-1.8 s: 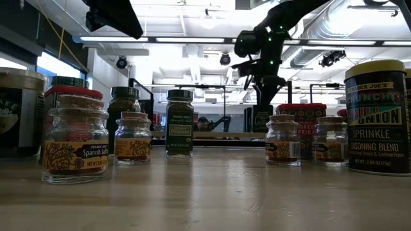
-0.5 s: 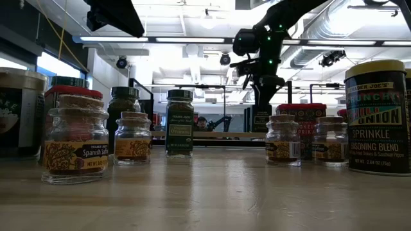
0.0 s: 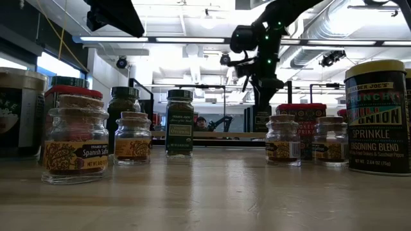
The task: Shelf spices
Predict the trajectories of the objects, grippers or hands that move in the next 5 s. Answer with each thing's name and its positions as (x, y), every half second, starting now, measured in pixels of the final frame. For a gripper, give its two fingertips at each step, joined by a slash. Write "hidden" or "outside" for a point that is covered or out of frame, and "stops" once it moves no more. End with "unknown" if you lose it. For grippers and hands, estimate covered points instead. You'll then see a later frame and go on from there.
robot's left gripper: (143, 36)/(144, 34) (143, 36)/(144, 34) (143, 36)/(144, 33) (143, 36)/(144, 33) (142, 35)/(144, 33) (143, 35)/(144, 33) (143, 35)/(144, 33) (143, 35)/(144, 32) (154, 34)/(155, 32) (178, 59)/(180, 57) (200, 38)/(202, 35)
robot's right gripper: (260, 110)/(256, 106) (257, 101)/(254, 96) (261, 106)/(260, 105) (255, 112)/(255, 112) (249, 110)/(249, 110) (266, 110)/(266, 110) (262, 109)/(262, 109) (260, 99)/(260, 99) (269, 15)/(269, 15) (308, 15)/(308, 15) (300, 5)/(296, 9)

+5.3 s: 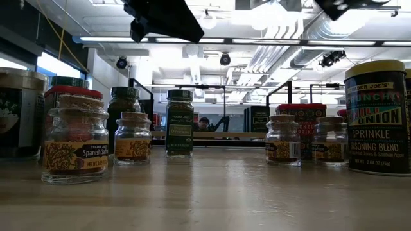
cork-topped saffron jar: (283, 141) (283, 141) (283, 141) (283, 141) (283, 140) (285, 139) (289, 140) (290, 141) (296, 140) (286, 138) (248, 132)
yellow-lidded chili onion seasoning can: (379, 117) (379, 117) (379, 117) (381, 117) (388, 117) (388, 117) (388, 117) (388, 117) (403, 118) stops
red smoked paprika tin: (302, 132) (302, 132) (302, 132) (302, 132) (304, 132) (305, 132) (305, 132) (305, 132) (309, 132) stops
robot's right gripper: outside/(353, 0) outside/(370, 14) outside (291, 90)/(262, 95) (291, 121)/(271, 122) (286, 118)/(274, 119) (280, 104)/(271, 105) (299, 100)/(269, 105) (302, 132)/(275, 131) (285, 130)/(263, 127) (246, 120)/(233, 118)

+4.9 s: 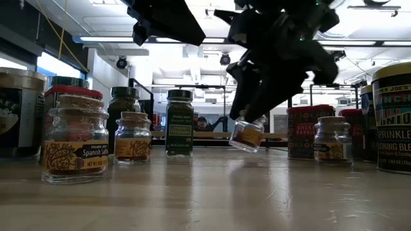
cork-topped saffron jar: (248, 132) (248, 136) (248, 137) (245, 129) (245, 124) (254, 130) (258, 137) (259, 139) (259, 139) (263, 139) (256, 123)
robot's right gripper: (248, 119)/(234, 117) (247, 125)/(230, 123) (255, 130)/(239, 128) (243, 119)/(236, 118) (241, 104)/(237, 105) (255, 115)/(247, 117) (258, 114)/(243, 115) (271, 120)/(248, 120) (270, 140)/(246, 136) (265, 138)/(251, 136) (257, 122)/(244, 121)

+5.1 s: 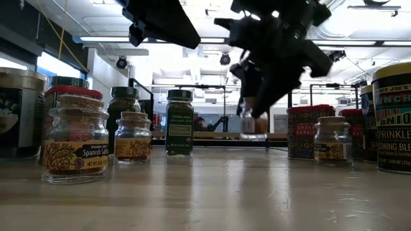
cork-topped saffron jar: (254, 119) (235, 96) (246, 108) (256, 121) stops
cork-topped saffron jar: (133, 139) (133, 139) (133, 139) (133, 139) (133, 139) (133, 139) (133, 139) (133, 139) (136, 139) (142, 139) (146, 137)
green oregano jar: (180, 124) (180, 124) (180, 124) (180, 124) (180, 124) (180, 124) (180, 124) (180, 124) (187, 124) (202, 124) (204, 124)
robot's left gripper: (198, 45)/(200, 43) (195, 45)/(197, 42) (195, 45)/(197, 42) (195, 45)/(197, 42) (195, 45)/(197, 42) (195, 45)/(197, 42) (137, 35)/(138, 33) (133, 15)/(135, 12) stops
robot's right gripper: (252, 115)/(241, 114) (231, 96)/(228, 94) (252, 116)/(251, 115) (251, 121)/(250, 120) (252, 122)/(251, 119) (242, 71)/(239, 72) (193, 31)/(183, 39) (135, 80)/(132, 86) (122, 101)/(123, 109) (133, 107)/(131, 109) (142, 126)/(136, 126)

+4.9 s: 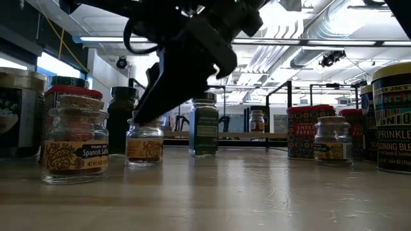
cork-topped saffron jar: (257, 121) (257, 121) (257, 121) (257, 121) (257, 121) (258, 121) (260, 121) (272, 122) stops
cork-topped saffron jar: (145, 139) (152, 132) (212, 47) (265, 96) (257, 105) (249, 114) (244, 121) (252, 121) stops
robot's right gripper: (142, 121)/(136, 122) (146, 118)/(141, 119) (208, 36)/(201, 39) (259, 92)/(257, 91) (233, 102)/(234, 100) (230, 117)/(232, 116) (240, 121)/(242, 120) (248, 120)/(249, 118) (248, 121)/(250, 118) (247, 114)/(248, 111) (254, 85)/(251, 84)

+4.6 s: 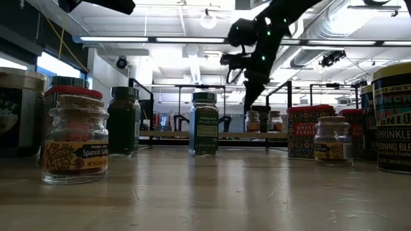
cork-topped saffron jar: (333, 141) (333, 141) (333, 141) (333, 141) (331, 141) (322, 141) (309, 137) (298, 138) (287, 139) (281, 141) (281, 141)
robot's right gripper: (245, 109)/(246, 107) (261, 76)/(256, 75) (338, 69)/(307, 77) (344, 107)/(309, 112) (347, 128)/(312, 130) (332, 125)/(311, 126) (319, 118)/(299, 119) (293, 117)/(275, 118) (295, 117)/(266, 119) (288, 118)/(260, 117) (295, 141)/(265, 138)

